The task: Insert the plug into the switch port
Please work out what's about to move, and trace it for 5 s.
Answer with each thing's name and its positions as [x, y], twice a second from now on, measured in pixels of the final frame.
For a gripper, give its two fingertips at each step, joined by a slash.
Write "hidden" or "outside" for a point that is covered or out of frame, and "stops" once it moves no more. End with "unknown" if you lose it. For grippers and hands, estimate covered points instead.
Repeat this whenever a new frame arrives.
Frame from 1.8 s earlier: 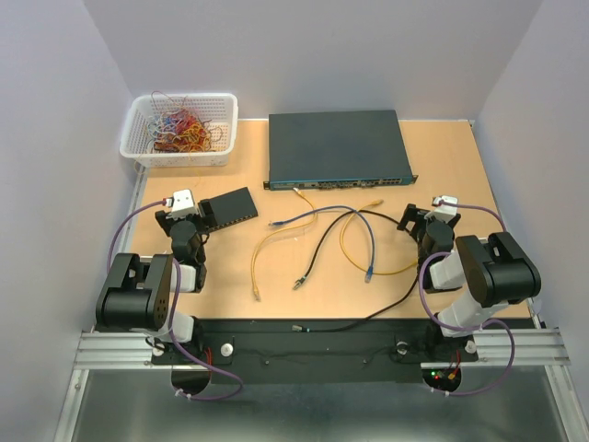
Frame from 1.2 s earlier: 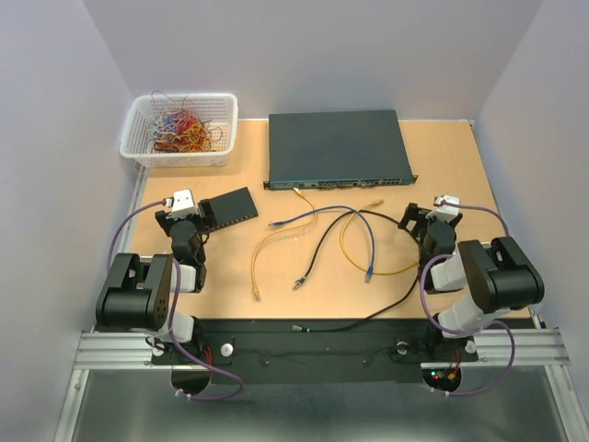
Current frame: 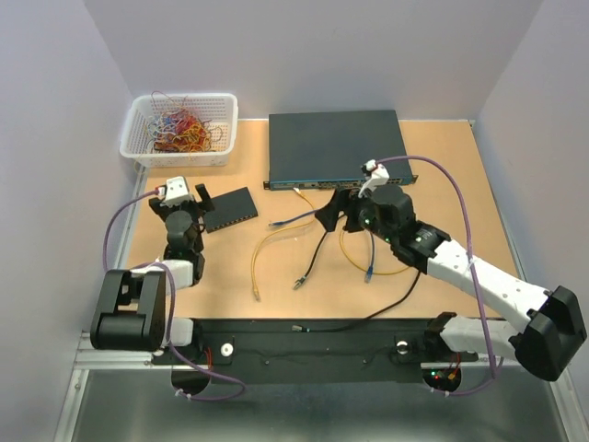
yellow ethernet cable: [279, 236] [279, 236] [279, 236] [279, 236] [279, 236] [279, 236] [279, 236] [281, 234] [316, 226] [359, 236] [367, 248]
robot's left gripper: [169, 194]/[198, 186] [151, 221]/[174, 201] [142, 237]/[153, 210] [186, 191]/[199, 178] [243, 232]/[255, 226] [258, 284]/[272, 280] [248, 291]/[263, 286] [257, 294]/[257, 294] [292, 273]/[292, 273] [292, 261]/[292, 261] [290, 276]/[290, 276]
robot's right gripper: [319, 210]/[345, 207] [310, 227]/[340, 222] [321, 211]/[353, 208] [316, 203]/[349, 199] [311, 214]/[343, 209] [314, 224]/[345, 219] [318, 230]/[348, 225] [322, 234]/[352, 229] [310, 231]/[337, 217] [295, 248]/[298, 208] [297, 266]/[286, 233]

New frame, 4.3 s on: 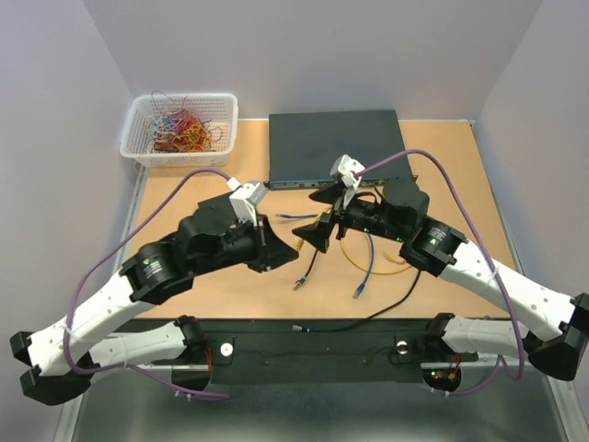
small black network switch: [227, 210] [227, 210] [227, 210] [227, 210] [227, 210] [227, 210] [227, 210] [227, 210] [227, 210] [228, 211] [237, 226]
yellow ethernet cable: [356, 232] [364, 244] [366, 250] [358, 244] [362, 255] [363, 274] [353, 289] [328, 298] stops
robot's left gripper: [297, 254]/[297, 254] [289, 276]/[289, 276] [294, 267]/[294, 267] [293, 250]/[293, 250] [290, 244]/[290, 244] [288, 228]/[292, 225] [253, 199]/[271, 192] [205, 202]/[227, 188] [209, 183]/[229, 174] [220, 193]/[237, 185] [230, 209]/[244, 198]
robot's right gripper: [291, 230]/[306, 198] [307, 271]/[294, 226] [293, 261]/[286, 236] [295, 257]/[290, 234] [292, 246]/[291, 238] [292, 251]/[292, 251] [294, 258]/[294, 258] [285, 254]/[286, 254] stops

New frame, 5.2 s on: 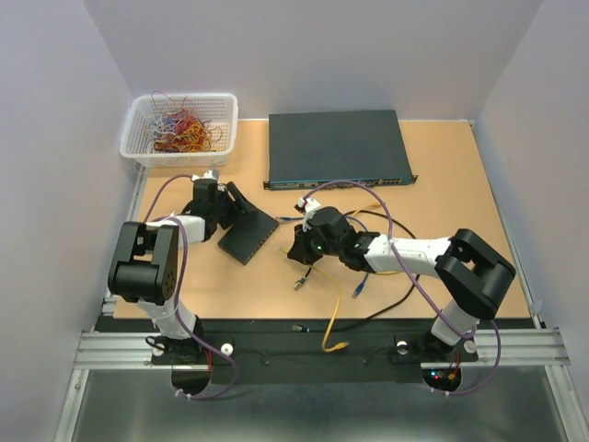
small black network switch: [248, 236] [255, 243] [256, 244] [256, 245] stops
yellow ethernet cable: [325, 299] [315, 308] [310, 313] [308, 314] [308, 316] stops
robot's left gripper: [240, 217]/[253, 208] [245, 230]/[257, 223] [246, 230]/[257, 224] [247, 230]/[258, 224] [247, 231]/[259, 224] [247, 231]/[259, 225] [248, 231]/[259, 225] [247, 230]/[259, 224] [245, 234]/[256, 227] [240, 240]/[252, 233] [240, 241]/[251, 234]
robot's right gripper: [288, 255]/[288, 255] [286, 264]/[287, 264] [280, 265]/[280, 265] [280, 264]/[281, 264] [277, 266]/[278, 266] stops

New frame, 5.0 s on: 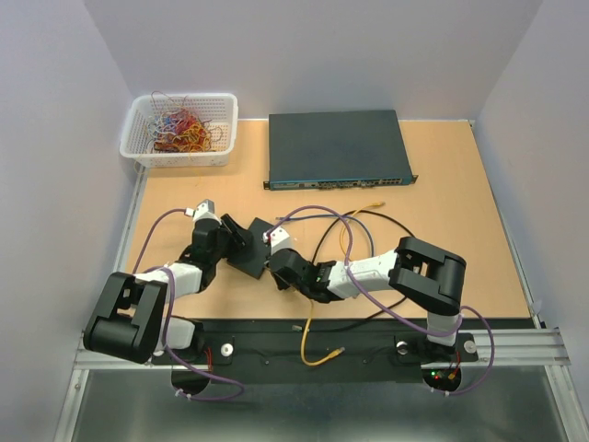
blue ethernet cable: [342, 238] [342, 238] [342, 238] [342, 238] [342, 238] [342, 238] [342, 238] [342, 238] [342, 240] [330, 259] [318, 277]
robot's left gripper: [240, 241]/[251, 234] [233, 240]/[245, 233] [233, 237]/[246, 230] [239, 229]/[252, 222] [247, 233]/[260, 226] [235, 240]/[249, 232] [225, 229]/[239, 221] [223, 229]/[237, 221] [223, 230]/[237, 222] [223, 230]/[237, 222] [233, 217]/[246, 212]
robot's right gripper: [274, 268]/[274, 267] [270, 261]/[270, 261] [267, 263]/[268, 262] [260, 269]/[263, 266] [249, 280]/[264, 266] [260, 254]/[285, 239] [276, 207]/[303, 197] [284, 223]/[307, 210] [290, 214]/[302, 207] [290, 213]/[290, 213] [300, 221]/[300, 221]

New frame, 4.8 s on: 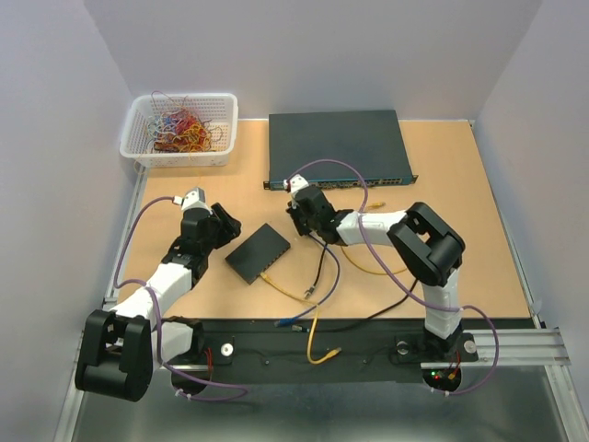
robot's left gripper: [225, 229]/[239, 222] [251, 217]/[261, 217] [260, 216]/[267, 221] [267, 225]/[273, 226] [271, 230]/[275, 230] [267, 226]/[272, 229] [271, 228]/[277, 229] [273, 228]/[276, 229] [275, 228]/[276, 228] [271, 213]/[272, 213] [266, 216]/[267, 215]
robot's right gripper: [297, 220]/[297, 220] [300, 224]/[300, 224] [289, 230]/[289, 230] [284, 235]/[284, 235] [282, 237]/[282, 237] [281, 238]/[281, 238] [279, 241]/[279, 241] [279, 243]/[279, 243] [278, 245]/[278, 245] [278, 229]/[290, 216] [273, 234]/[286, 220]

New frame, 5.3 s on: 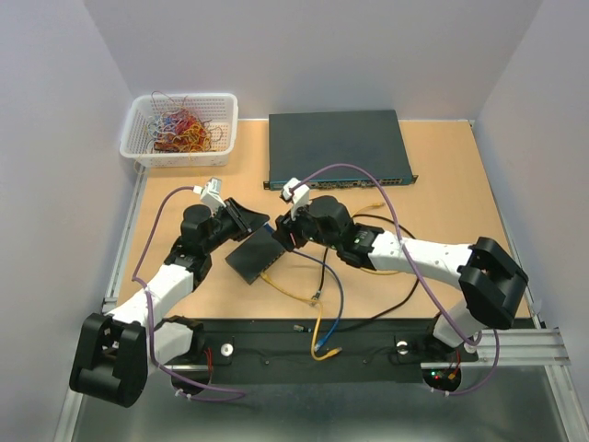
yellow ethernet cable: [309, 317] [309, 317] [309, 317] [309, 317] [310, 317] [312, 324] [308, 328] [308, 328] [306, 328] [302, 327] [299, 327]
blue ethernet cable: [319, 285] [319, 285] [319, 285] [319, 285] [329, 286] [342, 306] [339, 313] [336, 314] [332, 313] [327, 312] [324, 312]
robot's left gripper: [266, 217]/[267, 216] [266, 219]/[268, 218] [266, 219]/[267, 218] [265, 219]/[267, 218] [257, 224]/[268, 219] [236, 216]/[249, 209] [238, 226]/[250, 219] [241, 227]/[252, 221] [242, 228]/[252, 222] [243, 233]/[253, 227] [245, 232]/[254, 226]
robot's right gripper: [272, 233]/[283, 221] [269, 233]/[278, 224] [268, 230]/[274, 225] [268, 228]/[269, 227] [279, 235]/[280, 234] [288, 258]/[289, 257] [281, 273]/[282, 272] [278, 274]/[280, 273] [274, 274]/[275, 273] [270, 271]/[271, 270] [270, 270]/[272, 269]

